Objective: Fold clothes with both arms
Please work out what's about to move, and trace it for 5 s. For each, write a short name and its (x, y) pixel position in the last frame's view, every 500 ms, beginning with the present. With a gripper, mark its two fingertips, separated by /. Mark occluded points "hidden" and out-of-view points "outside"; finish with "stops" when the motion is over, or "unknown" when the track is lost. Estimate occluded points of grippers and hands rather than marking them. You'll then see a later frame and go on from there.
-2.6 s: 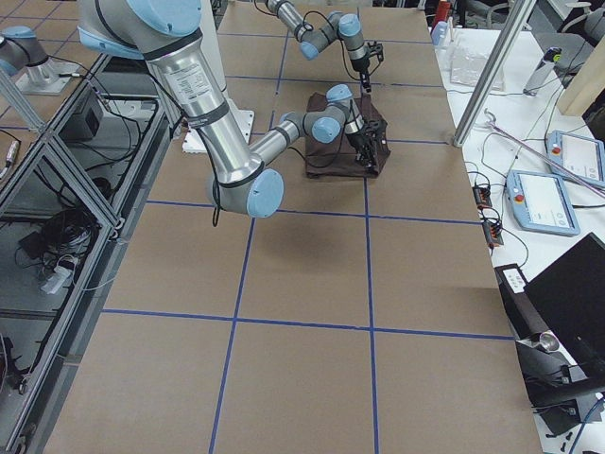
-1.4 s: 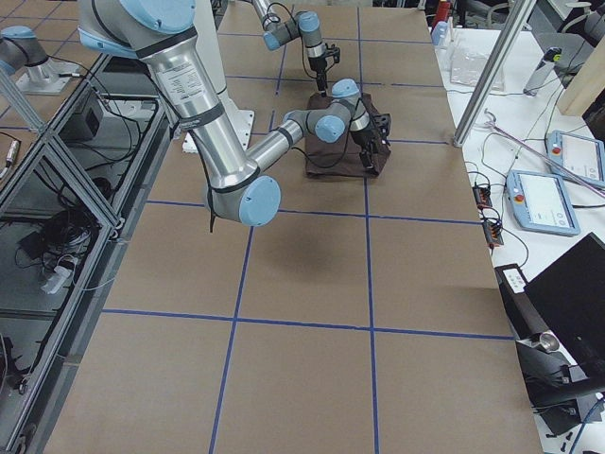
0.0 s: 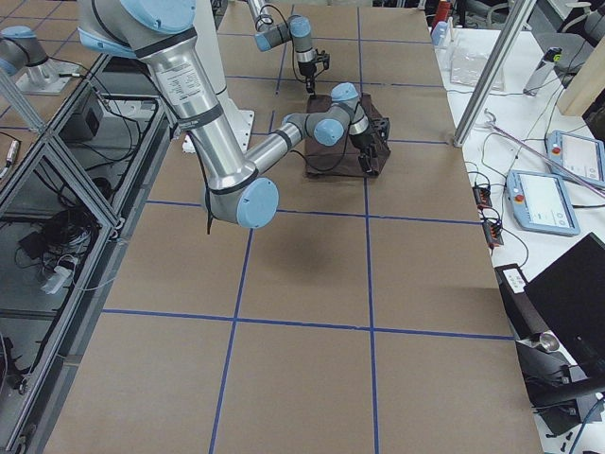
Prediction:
dark brown shirt: (346, 135) (347, 127) (365, 110) (375, 110) (377, 112) (378, 112) (378, 112) (378, 113) (378, 113) (378, 113) (373, 118)
robot's left gripper: (313, 99)/(313, 100) (332, 87)/(332, 88) (376, 74)/(376, 74) (407, 80)/(407, 80) (410, 62)/(409, 72) (402, 53)/(398, 66) stops
robot's right gripper: (375, 158)/(372, 174) (374, 158)/(371, 175) (374, 157)/(371, 174) (374, 153)/(371, 170) (368, 140)/(365, 157) (370, 125)/(366, 139) (368, 129)/(364, 140) (363, 135)/(360, 145) (361, 137)/(359, 145) (360, 137)/(357, 145) (358, 141)/(358, 142)

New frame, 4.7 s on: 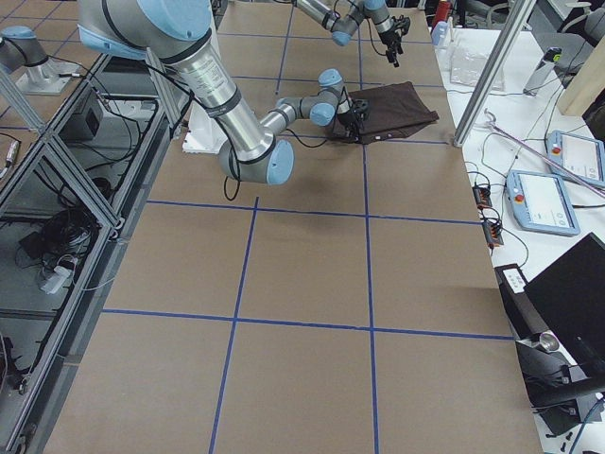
dark brown shirt: (378, 113) (371, 120) (363, 128) (354, 135) (343, 141) (337, 146) stops
robot's left gripper: (400, 55)/(396, 67) (398, 57)/(395, 69) (394, 65)/(390, 76) (393, 67)/(389, 78) (391, 69)/(388, 79) (382, 68)/(378, 76) (363, 64)/(358, 70) (355, 66)/(350, 73) stops
robot's right gripper: (359, 139)/(358, 143) (357, 142)/(357, 142) (339, 150)/(339, 151) (313, 159)/(313, 159) (301, 164)/(300, 166) (296, 142)/(296, 158) (302, 120)/(303, 139) (296, 124)/(299, 137) (280, 140)/(287, 146) (276, 147)/(283, 151) (278, 149)/(280, 151)

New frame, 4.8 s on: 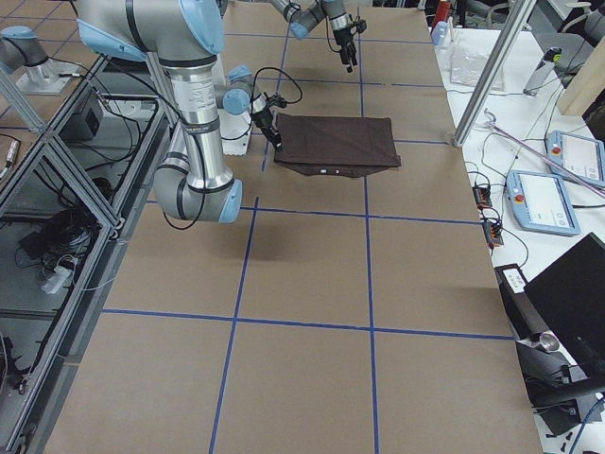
robot's right gripper: (277, 149)/(281, 151) (279, 150)/(279, 150) (280, 149)/(280, 149) (271, 160)/(272, 161) (267, 162)/(267, 165) (277, 152)/(280, 161) (272, 158)/(277, 166) (272, 163)/(273, 165) (275, 164)/(275, 164) (273, 166)/(273, 166) (269, 167)/(269, 167)

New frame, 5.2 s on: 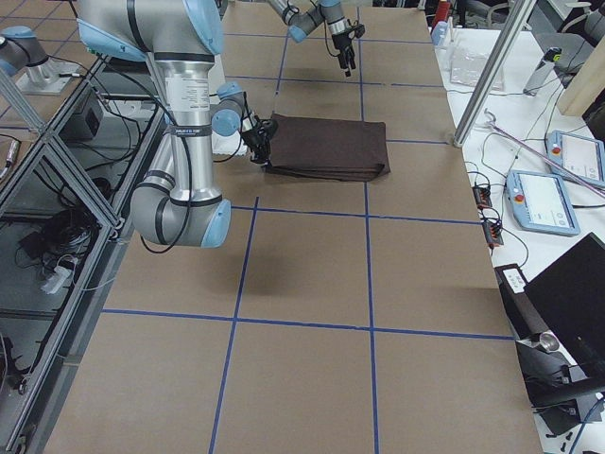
robot's left gripper: (353, 70)/(348, 77) (353, 71)/(348, 78) (352, 71)/(347, 78) (352, 72)/(347, 79) (352, 72)/(346, 79) (352, 72)/(347, 79) (351, 72)/(346, 79) (335, 80)/(333, 84) (301, 95)/(303, 98) (280, 108)/(282, 111) (272, 112)/(274, 115)
robot's right gripper: (270, 168)/(269, 168) (277, 152)/(273, 163) (291, 152)/(288, 166) (288, 162)/(287, 173) (286, 167)/(286, 177) (291, 178)/(291, 186) (298, 178)/(298, 187) (302, 151)/(300, 168) (305, 136)/(298, 156) stops

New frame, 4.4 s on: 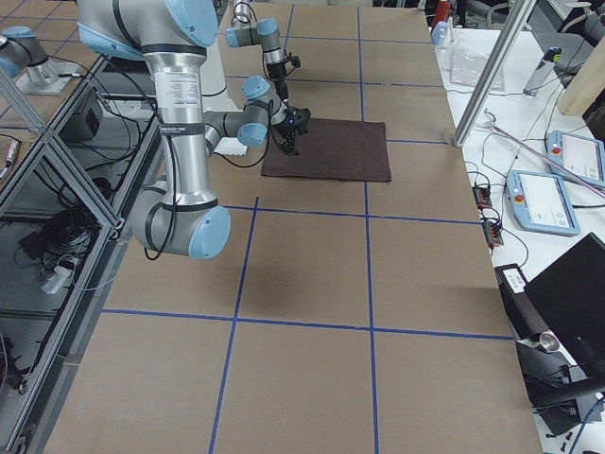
robot's left gripper: (283, 106)/(286, 109) (273, 111)/(276, 114) (271, 114)/(273, 117) (272, 117)/(274, 119) stops
robot's right gripper: (306, 134)/(298, 154) (306, 134)/(298, 154) (306, 134)/(298, 154) (306, 134)/(298, 154) (306, 133)/(298, 154) (306, 133)/(298, 154) (307, 134)/(298, 154) (301, 138)/(290, 156) (283, 148)/(269, 164) (272, 153)/(258, 166) (274, 155)/(261, 167)

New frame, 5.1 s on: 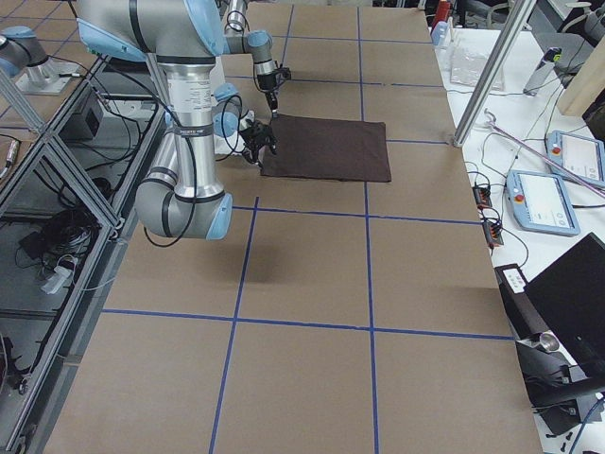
dark brown shirt: (326, 149) (326, 149) (326, 149) (327, 149) (327, 148) (327, 147) (310, 141) (292, 134) (290, 134) (298, 138) (305, 141)
robot's left gripper: (275, 118)/(275, 118) (275, 118)/(275, 119) (275, 119)/(275, 119) (275, 119)/(275, 119) (275, 119)/(275, 119) (275, 116)/(275, 116) (272, 97)/(272, 98) (259, 72)/(259, 72) (271, 74)/(271, 74) (298, 85)/(298, 85) (316, 101)/(316, 102)
robot's right gripper: (274, 155)/(262, 167) (277, 155)/(265, 167) (278, 155)/(266, 167) (279, 153)/(268, 164) (275, 158)/(275, 159) (276, 153)/(275, 154) (263, 133)/(263, 134) (246, 113)/(245, 113) (257, 118)/(257, 119) (280, 130)/(280, 131) (298, 140)/(298, 141)

